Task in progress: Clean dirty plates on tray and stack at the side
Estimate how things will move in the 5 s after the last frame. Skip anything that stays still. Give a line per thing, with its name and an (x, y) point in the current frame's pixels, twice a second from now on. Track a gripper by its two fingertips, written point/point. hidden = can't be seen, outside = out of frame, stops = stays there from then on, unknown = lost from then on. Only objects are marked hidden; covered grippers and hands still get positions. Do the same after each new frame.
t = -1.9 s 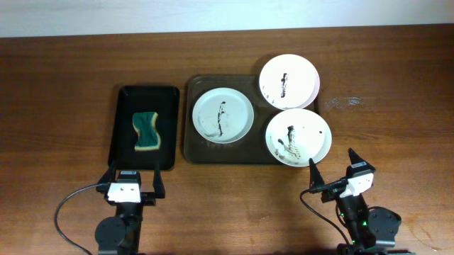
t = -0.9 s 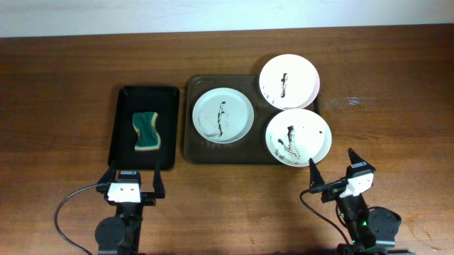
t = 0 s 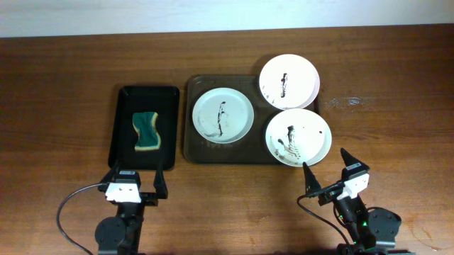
green and yellow sponge: (146, 131) (146, 131) (146, 131) (146, 131) (146, 131) (185, 120) (214, 115) (219, 117) (223, 120) (223, 119) (221, 124)
pale blue plate: (223, 115) (223, 115) (223, 115) (222, 115) (222, 115) (222, 119) (222, 122) (223, 125) (225, 127) (227, 127) (225, 123)
robot's left gripper: (119, 162)/(157, 162) (121, 107)/(161, 110) (125, 98)/(161, 96) (126, 103)/(156, 99) (143, 133)/(150, 132) (183, 91)/(183, 91) (229, 130)/(229, 130) (222, 124)/(222, 124) (225, 122)/(225, 122) (225, 120)/(225, 120) (208, 123)/(208, 123)
robot's right gripper: (305, 163)/(340, 150) (318, 151)/(358, 135) (270, 95)/(289, 97) (250, 115)/(250, 115) (251, 115)/(251, 115) (250, 121)/(250, 121) (252, 121)/(252, 122) (251, 129)/(251, 129) (250, 134)/(251, 134) (254, 132)/(254, 132) (251, 123)/(251, 124)

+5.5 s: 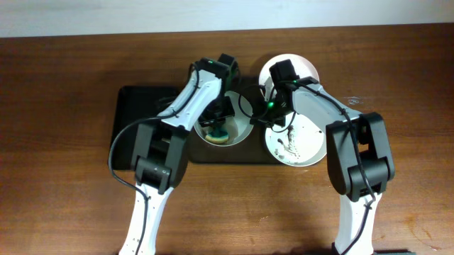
green and yellow sponge: (219, 128) (188, 106) (156, 84) (137, 71) (135, 72) (135, 72) (135, 72) (147, 77) (177, 89) (207, 101) (220, 112)
pale blue plate: (223, 118) (226, 108) (228, 97) (242, 89) (304, 90) (352, 115) stops
cream white plate: (298, 137) (298, 137) (298, 137) (298, 137) (298, 137) (297, 137) (293, 138) (281, 137) (258, 134) (234, 131) (232, 126)
robot's left gripper: (218, 128)/(218, 128) (181, 70)/(181, 70) (137, 67)/(137, 67) (137, 68)/(137, 68) (135, 68)/(135, 68) (135, 68)/(135, 68) (135, 68)/(135, 68) (135, 69)/(135, 69) (168, 77)/(168, 77) (191, 84)/(191, 84) (241, 125)/(241, 125)
robot's right gripper: (252, 123)/(252, 123) (257, 128)/(257, 128) (257, 98)/(257, 98) (244, 99)/(245, 99) (365, 94)/(365, 94) (357, 125)/(366, 130) (322, 138)/(328, 139) (270, 129)/(270, 129) (245, 137)/(252, 140) (258, 130)/(258, 130) (262, 130)/(262, 130)

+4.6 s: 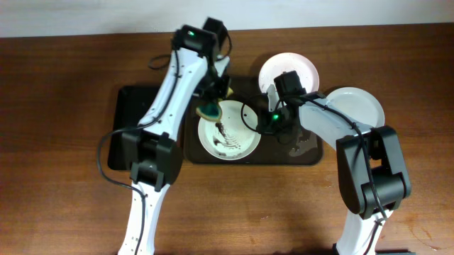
green and yellow sponge: (213, 103) (222, 114) (227, 123) (235, 125) (234, 124) (229, 127) (198, 100) (145, 58) stops
cream white plate: (230, 130) (233, 125) (232, 129) (229, 133) (230, 132) (230, 133) (234, 128) (245, 119) (259, 118) (273, 118) (248, 104)
robot's left gripper: (213, 99)/(213, 99) (234, 120)/(234, 120) (244, 131)/(244, 131) (252, 131)/(252, 131) (208, 122)/(208, 122) (231, 126)/(231, 126) (215, 107)/(215, 107) (147, 53)/(147, 53) stops
robot's right gripper: (258, 130)/(258, 130) (264, 133)/(264, 133) (260, 135)/(260, 135) (259, 136)/(259, 136) (256, 138)/(256, 138) (260, 139)/(260, 139) (260, 139)/(260, 139) (273, 146)/(273, 146) (293, 159)/(293, 159) (297, 111)/(297, 111) (275, 107)/(275, 107)

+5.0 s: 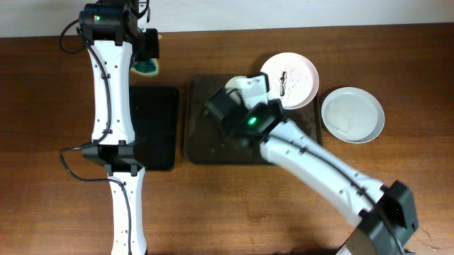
green and yellow sponge: (145, 58) (157, 59) (174, 76) (212, 112) (220, 123) (214, 115) (161, 60) (157, 59) stops
cream white plate: (248, 104) (235, 139) (235, 143) (234, 145) (230, 143) (228, 135) (234, 142) (234, 142) (247, 132) (268, 99) (281, 96)
pale pink plate: (289, 81) (289, 81) (283, 87) stops
large dark brown tray: (252, 120) (252, 120) (252, 128) stops
robot's left gripper: (147, 53)/(147, 53) (158, 54)/(158, 54) (164, 55)/(164, 55) (211, 101)/(211, 101) (227, 122)/(227, 122) (213, 113)/(213, 113) (159, 54)/(159, 54) (155, 53)/(155, 53) stops
robot's right gripper: (275, 107)/(275, 107) (260, 134)/(281, 137) (264, 136)/(264, 136) (262, 152)/(263, 152) (261, 147)/(261, 147) (259, 147)/(259, 147) (282, 126)/(282, 126) (261, 137)/(271, 137) (284, 121)/(284, 121) (286, 89)/(286, 89) (315, 95)/(315, 95)

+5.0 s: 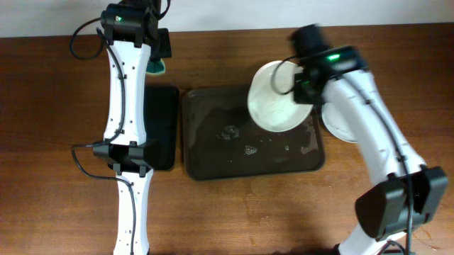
green and yellow sponge: (155, 59) (155, 59) (155, 59) (155, 59) (156, 59) (189, 78) (229, 105) (238, 123) (232, 113) (238, 129) (236, 111)
cream white plate: (281, 96) (361, 107) (354, 113) stops
pale pink plate: (282, 89) (282, 89) (282, 89) (276, 91) (262, 119) (253, 125) (244, 120) (245, 123) (242, 119) (242, 123) (244, 117)
robot's left gripper: (152, 53)/(152, 53) (151, 53)/(151, 53) (151, 53)/(151, 53) (151, 53)/(151, 53) (152, 53)/(152, 53) (188, 75)/(188, 75) (234, 110)/(234, 110) (253, 121)/(253, 121) (231, 106)/(231, 106) (243, 133)/(243, 133) (228, 100)/(228, 100)
robot's right gripper: (315, 95)/(315, 95) (389, 113)/(394, 116) (308, 90)/(322, 95) (297, 111)/(300, 112) (278, 122)/(300, 120) (280, 116)/(280, 116) (271, 125)/(271, 125) (274, 125)/(274, 125) (272, 124)/(272, 124) (271, 126)/(271, 126) (271, 128)/(271, 128)

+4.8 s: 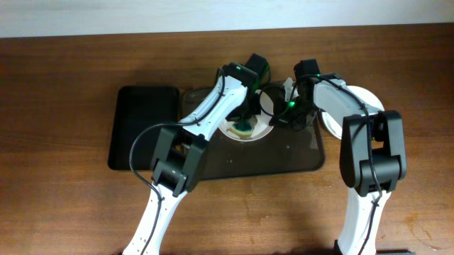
green and yellow sponge: (244, 122) (223, 94) (205, 92) (200, 93) (209, 96) (184, 81) (148, 69) (150, 96) (151, 123) (153, 127) (153, 126)
pale pink plate: (245, 114) (243, 121) (250, 130) (267, 130) (293, 116) (301, 106) (309, 104) (329, 108) (350, 113) (354, 114) (354, 114)
robot's left gripper: (243, 118)/(243, 118) (221, 89)/(221, 89) (205, 78)/(205, 78) (209, 92)/(209, 92) (211, 92)/(211, 92) (205, 81)/(205, 81) (133, 55)/(133, 55) (135, 65)/(135, 65) (149, 122)/(152, 122) (107, 55)/(145, 47) (105, 53)/(144, 45)
robot's right gripper: (272, 126)/(272, 126) (270, 132)/(270, 132) (270, 133)/(270, 133) (310, 122)/(310, 122) (314, 115)/(314, 115) (327, 117)/(327, 117) (381, 109)/(381, 109) (360, 116)/(387, 134) (338, 98)/(369, 112) (347, 111)/(383, 124) (352, 125)/(394, 134)

